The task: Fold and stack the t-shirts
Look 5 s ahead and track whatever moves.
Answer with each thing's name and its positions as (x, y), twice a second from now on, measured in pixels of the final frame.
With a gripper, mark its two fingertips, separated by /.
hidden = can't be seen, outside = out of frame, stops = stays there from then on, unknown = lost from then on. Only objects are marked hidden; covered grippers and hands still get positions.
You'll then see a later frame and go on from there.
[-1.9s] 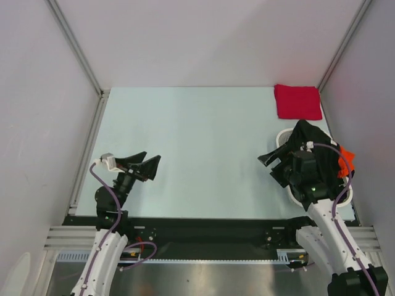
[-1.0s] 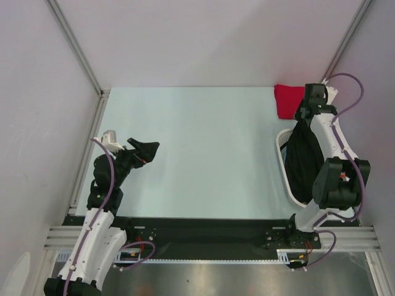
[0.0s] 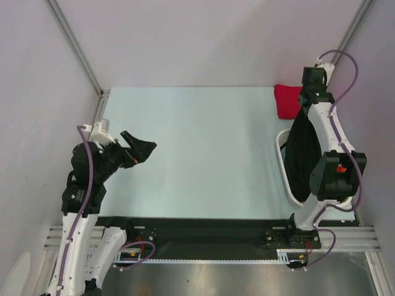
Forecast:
black t-shirt: (305, 158) (231, 147) (183, 151) (183, 152) (183, 153) (183, 153) (171, 114) (121, 132) (151, 157) (195, 162) (206, 160)
robot's left gripper: (140, 148)/(155, 143) (145, 161)/(158, 155) (133, 163)/(149, 153) (160, 168)/(174, 160) (164, 170)/(174, 166) (166, 166)/(166, 166) (140, 108)/(140, 108) (54, 102)/(54, 102) (140, 105)/(140, 105) (236, 151)/(236, 151) (199, 163)/(211, 164)
robot's right gripper: (313, 101)/(313, 101) (261, 37)/(261, 37) (230, 151)/(247, 146) (200, 158)/(213, 154) (189, 159)/(195, 157) (193, 155)/(193, 155) (190, 92)/(190, 92) (127, 57)/(127, 57) (191, 80)/(191, 80) (265, 135)/(265, 135) (269, 138)/(281, 140)

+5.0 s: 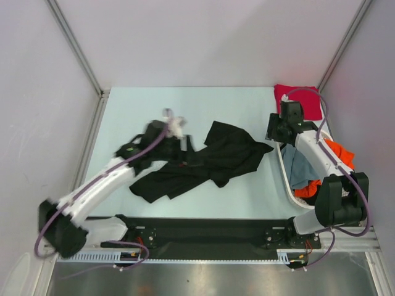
black t-shirt: (207, 160) (207, 160) (207, 160) (207, 160) (201, 158) (189, 110) (194, 112) (202, 150) (202, 155) stops
robot's left gripper: (190, 161)/(201, 162) (145, 183)/(153, 175) (149, 205)/(155, 196) (150, 197)/(152, 195) (145, 180)/(145, 180) (120, 78)/(120, 78) (119, 98)/(119, 98) (138, 177)/(138, 177) (147, 158)/(148, 158) (138, 166)/(147, 160) (144, 172)/(151, 168)
robot's right gripper: (268, 137)/(280, 139) (226, 162)/(236, 167) (221, 168)/(228, 174) (225, 176)/(232, 183) (229, 166)/(229, 166) (237, 52)/(237, 52) (253, 87)/(253, 87) (258, 182)/(258, 182) (256, 165)/(256, 165) stops

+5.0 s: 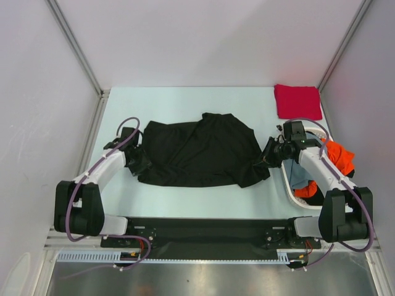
robot's left gripper: (143, 173)/(150, 169) (143, 177)/(149, 171) (146, 179)/(150, 170) (144, 182)/(146, 174) (142, 179)/(143, 177) (132, 170)/(132, 170) (120, 168)/(120, 168) (125, 157)/(125, 157) (131, 154)/(131, 154) stops
robot's right gripper: (255, 164)/(255, 164) (255, 164)/(255, 164) (255, 165)/(255, 165) (254, 165)/(254, 165) (254, 165)/(254, 165) (254, 172)/(254, 172) (255, 188)/(255, 188) (245, 183)/(246, 184) (244, 186)/(252, 188) (246, 194)/(253, 196) (244, 192)/(248, 194)

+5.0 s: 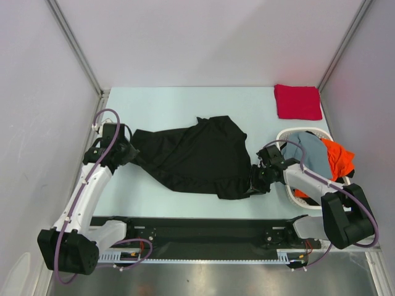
black t-shirt: (198, 158) (206, 145) (195, 118) (213, 170) (213, 170) (213, 133) (213, 155) (211, 157) (202, 151) stops
robot's left gripper: (134, 154)/(134, 154) (130, 146)/(130, 146) (107, 115)/(107, 115) (52, 152)/(52, 152) (97, 95)/(97, 95) (46, 107)/(46, 107) (26, 122)/(26, 122) (114, 116)/(114, 116) (129, 121)/(129, 121) (132, 116)/(132, 116) (135, 126)/(135, 126)
robot's right gripper: (245, 192)/(248, 194) (249, 151)/(249, 151) (284, 82)/(284, 82) (337, 117)/(337, 117) (298, 46)/(298, 46) (341, 57)/(341, 57) (366, 70)/(366, 70) (252, 67)/(252, 67) (233, 79)/(233, 79) (239, 83)/(239, 83) (240, 96)/(240, 96)

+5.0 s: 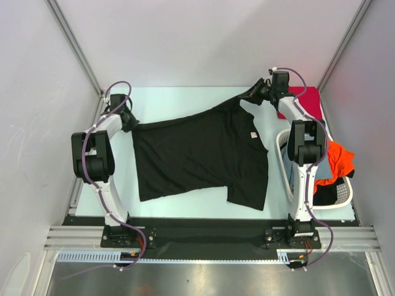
robot's left gripper: (135, 127)/(135, 127) (131, 126)/(131, 126) (134, 138)/(134, 138) (135, 141)/(135, 141) (130, 153)/(138, 147) (132, 138)/(141, 134) (133, 136)/(141, 132) (135, 132)/(142, 130) (138, 133)/(140, 132) stops
robot's right gripper: (240, 97)/(240, 97) (243, 101)/(243, 101) (246, 111)/(246, 111) (247, 120)/(247, 120) (249, 132)/(254, 135) (248, 115)/(255, 118) (245, 112)/(251, 114) (245, 114)/(251, 117) (244, 111)/(249, 113) (246, 114)/(246, 114) (250, 112)/(251, 112)

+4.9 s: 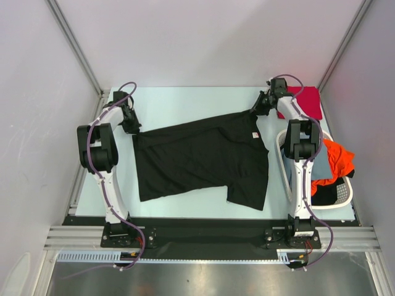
robot's left gripper: (138, 133)/(138, 133) (132, 135)/(139, 132) (145, 148)/(152, 145) (145, 148)/(151, 146) (145, 147)/(150, 145) (142, 147)/(149, 144) (138, 148)/(145, 146) (140, 148)/(142, 147) stops
robot's right gripper: (250, 113)/(250, 113) (249, 110)/(256, 114) (242, 130)/(248, 136) (244, 132)/(249, 138) (245, 136)/(249, 141) (245, 140)/(250, 145) (244, 140)/(249, 145) (244, 140)/(249, 144) (244, 139)/(249, 144) (244, 140)/(248, 144) (246, 139)/(246, 139)

